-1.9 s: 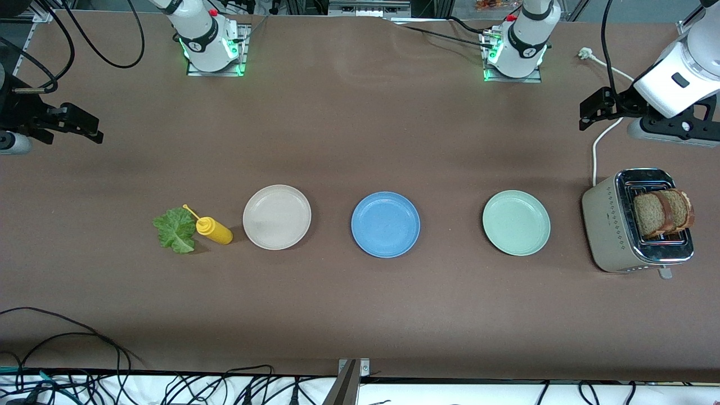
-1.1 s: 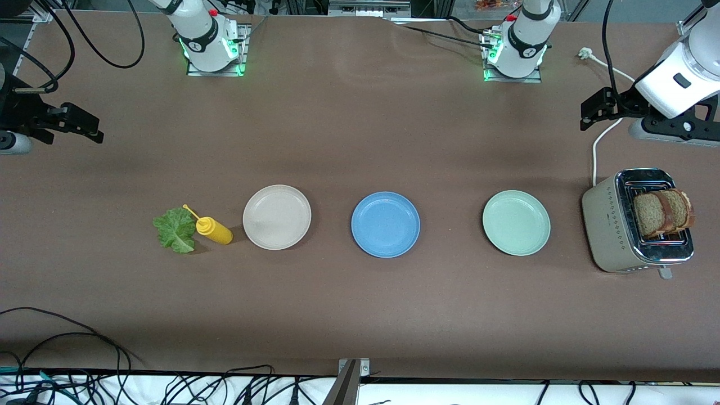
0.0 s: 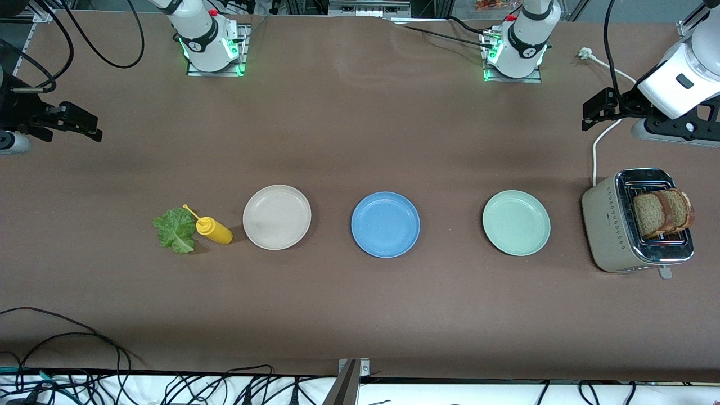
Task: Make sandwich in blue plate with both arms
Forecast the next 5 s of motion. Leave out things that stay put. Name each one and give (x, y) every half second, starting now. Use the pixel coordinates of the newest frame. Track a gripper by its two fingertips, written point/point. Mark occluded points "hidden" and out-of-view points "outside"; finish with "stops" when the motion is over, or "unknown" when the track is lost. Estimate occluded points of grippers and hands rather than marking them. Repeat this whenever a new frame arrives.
robot's left gripper: (585, 126)/(631, 131) (585, 126)/(631, 131) (586, 126)/(632, 131) (586, 126)/(632, 131) (587, 126)/(633, 131) (587, 126)/(633, 132) (587, 126)/(633, 132) (589, 126)/(635, 132) (589, 126)/(635, 132) (591, 127)/(637, 132) (612, 137)/(656, 140)

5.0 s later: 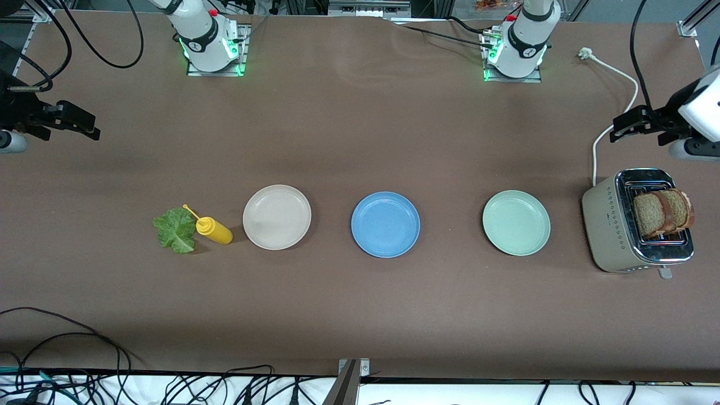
slice of bread: (650, 214) (650, 214) (650, 214) (650, 214) (650, 214) (651, 213) (653, 210) (665, 196) (626, 187) (542, 185) (454, 185)
robot's left gripper: (613, 137)/(657, 140) (656, 173)/(699, 180) (662, 199)/(705, 207) (656, 210)/(694, 217) (646, 213)/(677, 219) (653, 213)/(659, 214) (662, 208)/(667, 208) (686, 191)/(690, 192) (641, 178)/(645, 180) (546, 172)/(550, 174) (465, 182)/(468, 183)

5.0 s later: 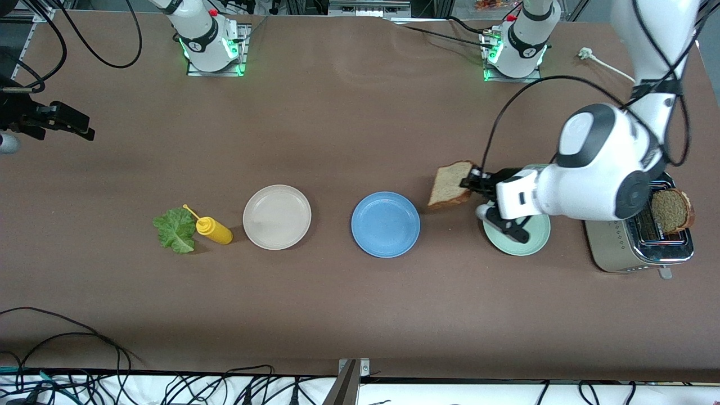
slice of bread: (452, 185) (398, 191) (380, 201) (381, 209) (383, 213) (389, 220) stops
robot's left gripper: (464, 182)/(467, 184) (404, 188)/(407, 190) (389, 200)/(391, 202) (389, 208)/(391, 210) (390, 211)/(395, 214) (400, 217)/(421, 229) (443, 218)/(469, 234) (501, 214)/(534, 232) (544, 201)/(585, 219) (582, 175)/(628, 189) (580, 153)/(626, 165)
robot's right gripper: (45, 135)/(90, 136) (45, 135)/(90, 136) (45, 135)/(90, 136) (45, 135)/(90, 136) (45, 135)/(90, 136) (45, 135)/(91, 136) (45, 135)/(90, 136) (55, 144)/(99, 143) (73, 180)/(113, 180) (96, 221)/(133, 220) (122, 245)/(156, 244)

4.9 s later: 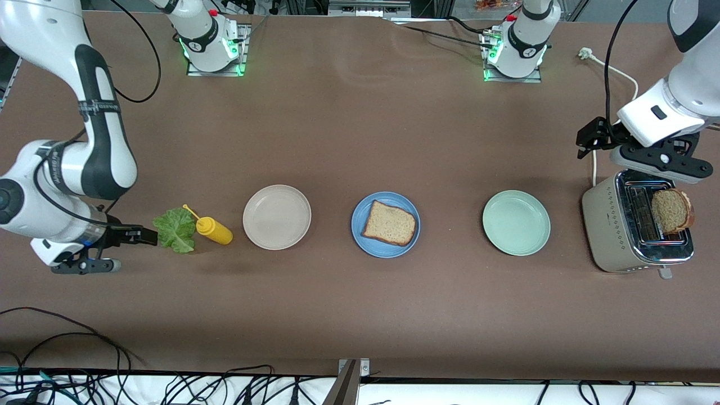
green lettuce leaf: (175, 230) (175, 230) (175, 230) (175, 230) (174, 226) (165, 218) (161, 205) (179, 194) (235, 184) (289, 191) (342, 198)
robot's right gripper: (118, 243)/(152, 242) (146, 253)/(178, 251) (164, 250)/(194, 248) (167, 250)/(194, 248) (177, 252)/(181, 251) (163, 242)/(165, 242) (157, 232)/(159, 231) (178, 221)/(179, 221) (231, 212)/(233, 212) (287, 218)/(288, 218) (332, 221)/(334, 221)

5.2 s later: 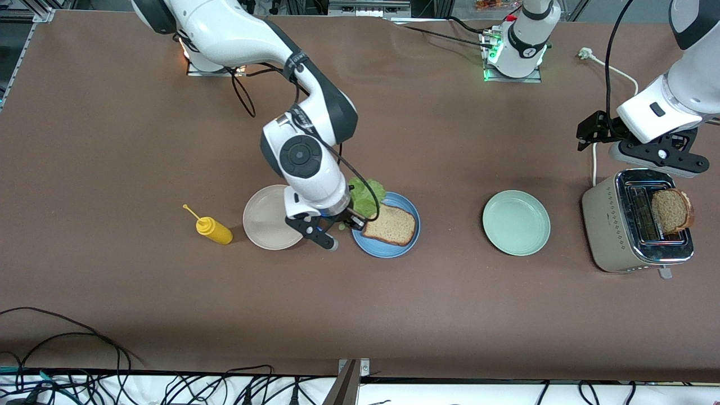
slice of bread: (389, 224) (389, 224) (389, 224) (389, 224) (388, 223) (380, 216) stops
green lettuce leaf: (363, 200) (395, 208) (401, 212) (402, 216) (401, 218) (392, 212) (387, 211) stops
blue plate: (385, 224) (385, 224) (385, 224) (385, 224) (384, 223) (376, 216) stops
robot's right gripper: (347, 224)/(348, 225) (377, 231)/(378, 232) (380, 233)/(381, 234) (378, 232)/(379, 233) (376, 232)/(378, 233) (364, 219)/(380, 234) (358, 208)/(382, 226) (333, 215)/(363, 229) (258, 226)/(294, 232) (198, 215)/(237, 210) (153, 210)/(190, 196)

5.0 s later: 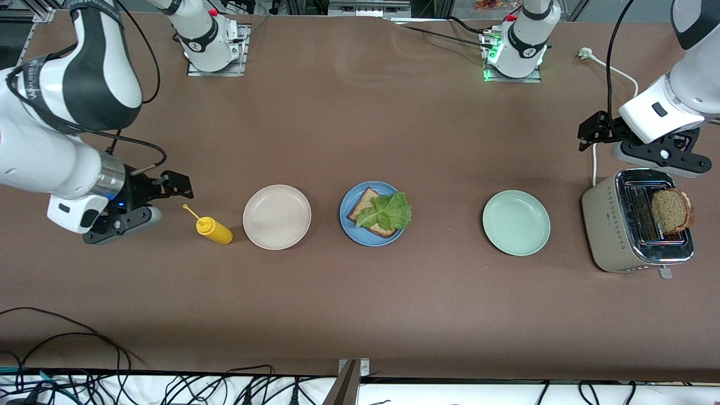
yellow mustard bottle: (213, 228) (213, 228) (213, 228) (213, 228) (213, 228) (214, 228) (218, 228) (221, 228) (221, 229) (223, 233) (226, 240)
robot's left gripper: (583, 147)/(628, 159) (583, 147)/(628, 159) (585, 148)/(631, 160) (585, 149)/(630, 161) (585, 150)/(631, 161) (589, 150)/(635, 161) (596, 151)/(642, 161) (596, 151)/(642, 162) stops
robot's right gripper: (152, 210)/(189, 195) (127, 218)/(154, 192) (137, 234)/(150, 203) (154, 245)/(160, 213) (177, 253)/(182, 222) (193, 262)/(200, 232) (213, 262)/(220, 233) (223, 248)/(228, 219) (227, 247)/(231, 221) (233, 244)/(235, 234) (221, 247)/(223, 241)

